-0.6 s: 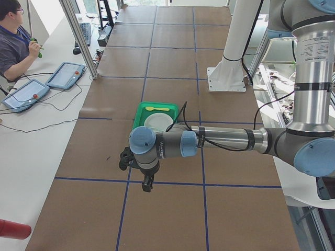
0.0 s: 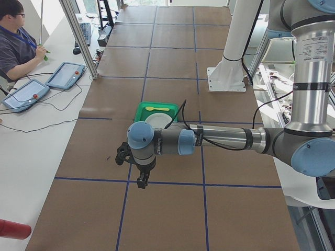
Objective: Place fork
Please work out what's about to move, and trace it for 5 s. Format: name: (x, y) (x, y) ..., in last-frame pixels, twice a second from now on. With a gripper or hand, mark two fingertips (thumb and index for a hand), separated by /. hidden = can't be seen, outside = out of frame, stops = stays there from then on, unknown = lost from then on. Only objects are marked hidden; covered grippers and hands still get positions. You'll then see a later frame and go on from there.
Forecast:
black robot gripper: (141, 188)/(142, 185) (146, 168)/(148, 165) (152, 147)/(153, 144) (156, 131)/(157, 128) (154, 133)/(155, 131) (152, 135)/(153, 133) (153, 134)/(154, 132) (154, 131)/(155, 129) (155, 128)/(156, 126) (157, 125)/(157, 124) (154, 132)/(155, 131)
person's hand: (43, 48)/(49, 52) (43, 48)/(49, 52) (43, 48)/(50, 53) (43, 49)/(50, 53) (44, 49)/(50, 53) (44, 49)/(50, 54) (43, 48)/(50, 53) (46, 46)/(52, 50) (49, 44)/(55, 47) (52, 41)/(57, 44) (53, 41)/(57, 44)

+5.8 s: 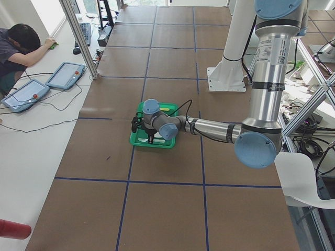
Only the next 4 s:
black robot gripper: (150, 143)/(151, 142) (152, 144)/(152, 143) (145, 142)/(146, 140) (139, 155)/(141, 152) (134, 173)/(136, 170) (135, 186)/(137, 183) (142, 195)/(144, 192) (145, 198)/(147, 195) (145, 198)/(147, 195)

